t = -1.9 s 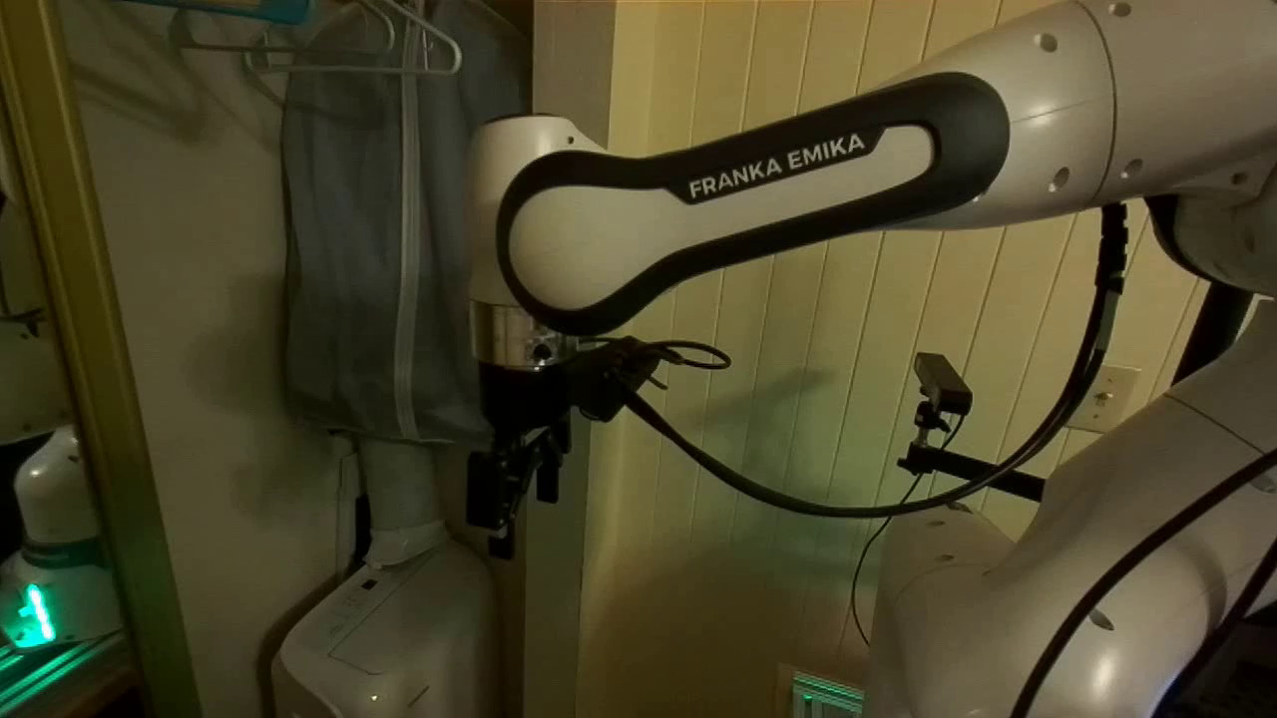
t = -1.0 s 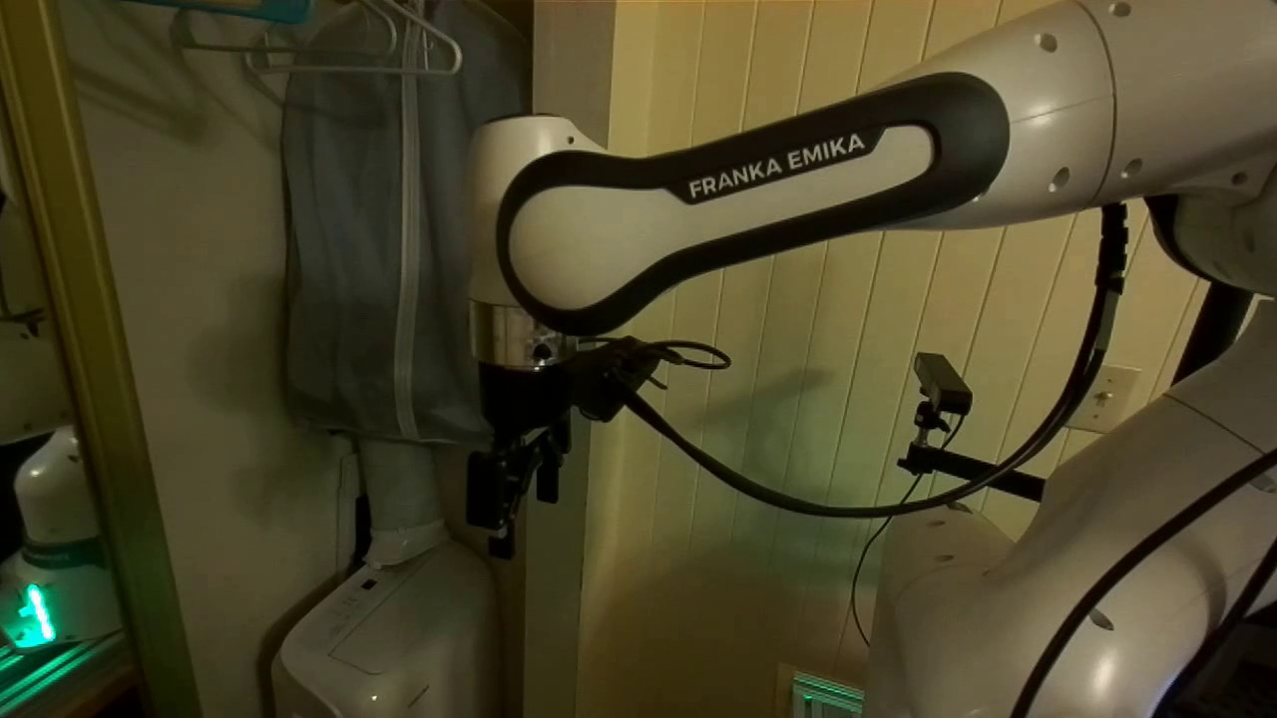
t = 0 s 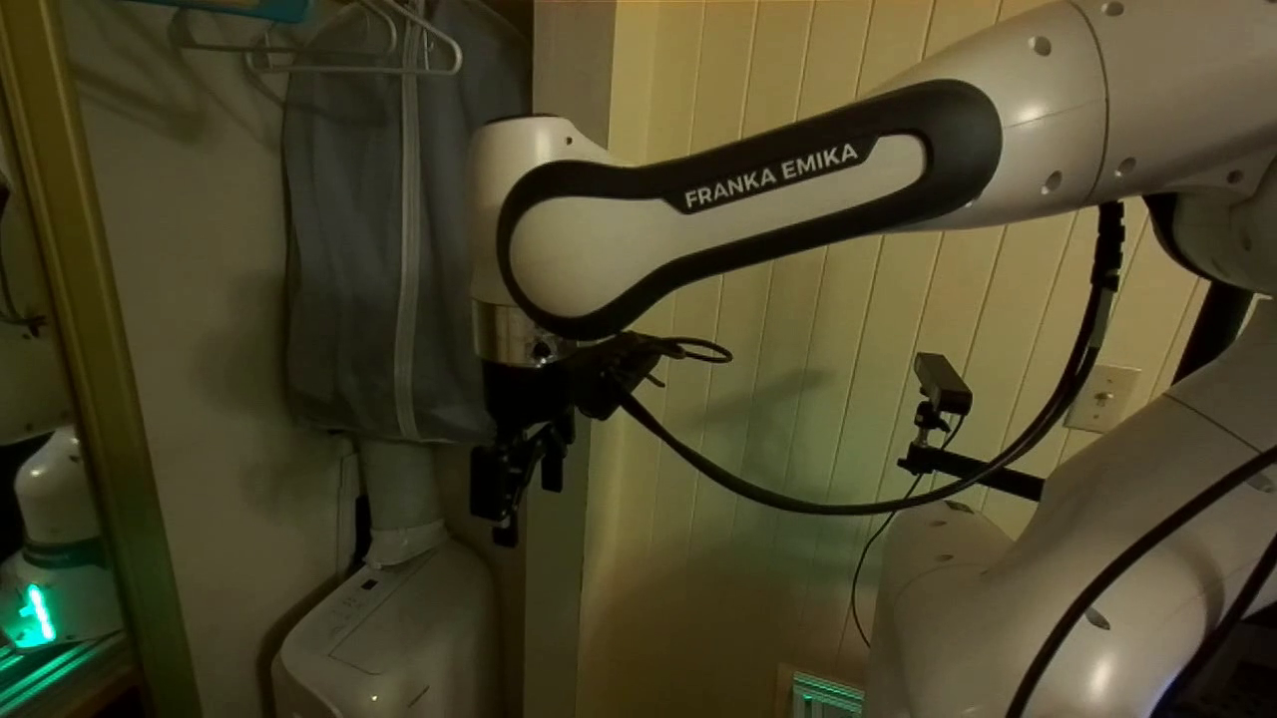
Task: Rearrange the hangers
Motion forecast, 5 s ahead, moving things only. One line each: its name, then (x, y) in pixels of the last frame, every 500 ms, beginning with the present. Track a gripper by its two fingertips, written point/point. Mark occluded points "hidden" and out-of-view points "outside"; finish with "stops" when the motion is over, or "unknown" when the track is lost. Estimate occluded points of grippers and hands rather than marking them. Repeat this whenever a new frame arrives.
gripper: (550, 488)/(507, 538) (577, 375)/(527, 408) (586, 223)/(530, 238) (580, 196)/(523, 209) (559, 157)/(500, 163) (527, 82)/(468, 73) (467, 28)/(404, 13) (420, 14)/(355, 2) (372, 19)/(341, 14) (366, 35)/(360, 34) outside

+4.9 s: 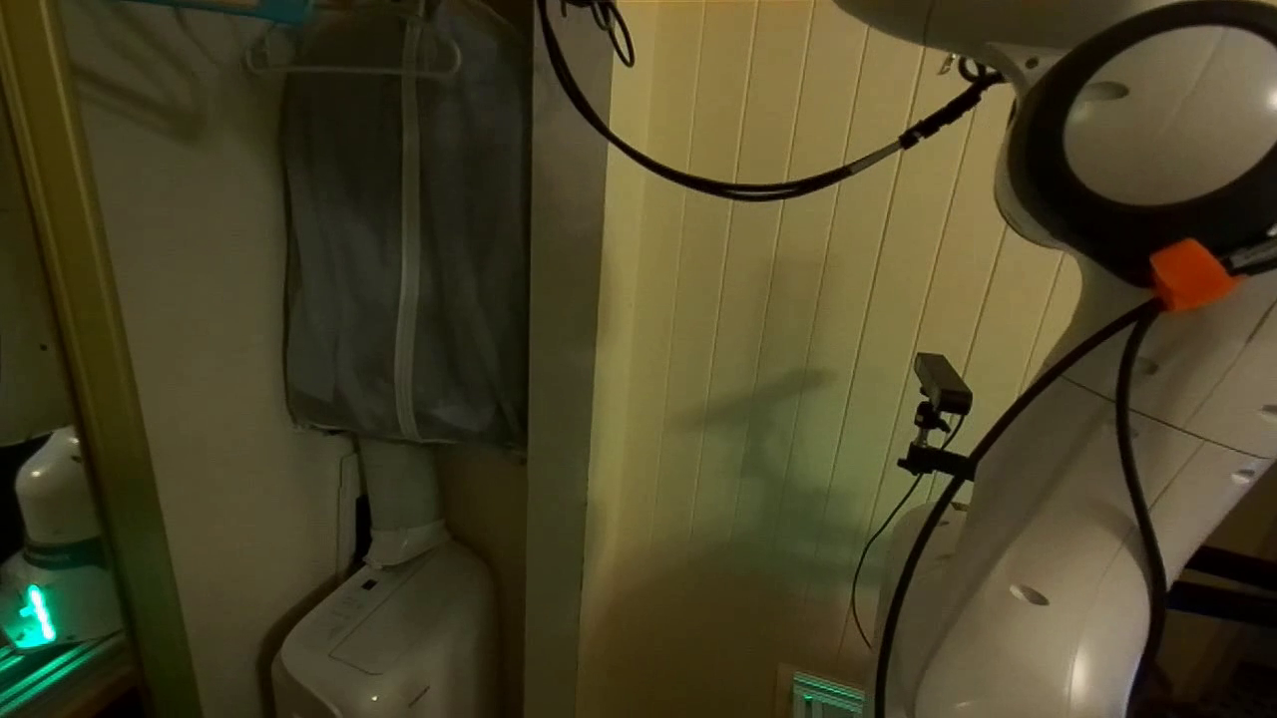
white plastic hanger: hidden (339, 13) (395, 144) (369, 193) (322, 179) (283, 73) hidden hidden hidden hidden hidden
gripper: outside (442, 19)/(438, 17) (496, 161)/(493, 160) (508, 201)/(505, 201) (482, 192)/(480, 193) (447, 101)/(444, 100) (383, 10)/(379, 8) outside outside outside outside

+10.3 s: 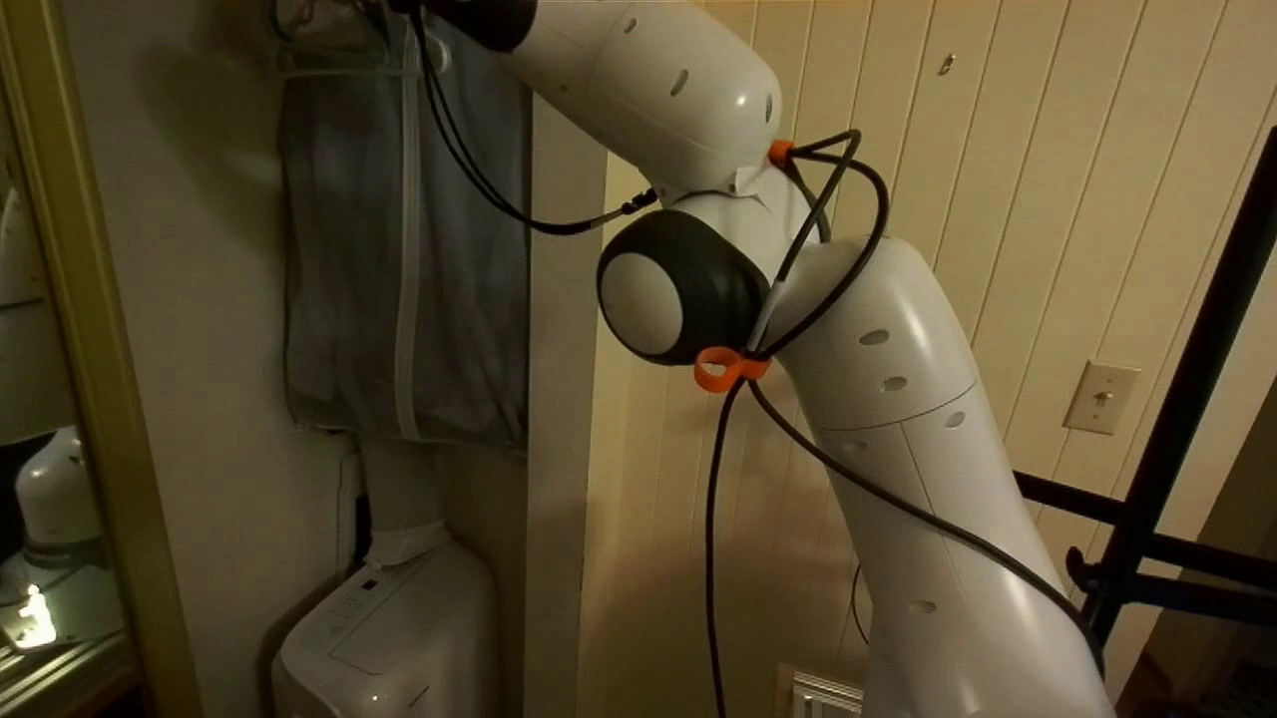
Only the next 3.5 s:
white plastic hanger: (329, 10) (361, 17) (363, 18) (332, 11) (327, 19) (342, 24) (299, 20) (305, 24)
white plastic hanger: (359, 34) (374, 34) (372, 34) (358, 32) (355, 32) (377, 36) (385, 40) (389, 40)
gripper: outside outside outside outside outside outside outside (323, 33)/outside

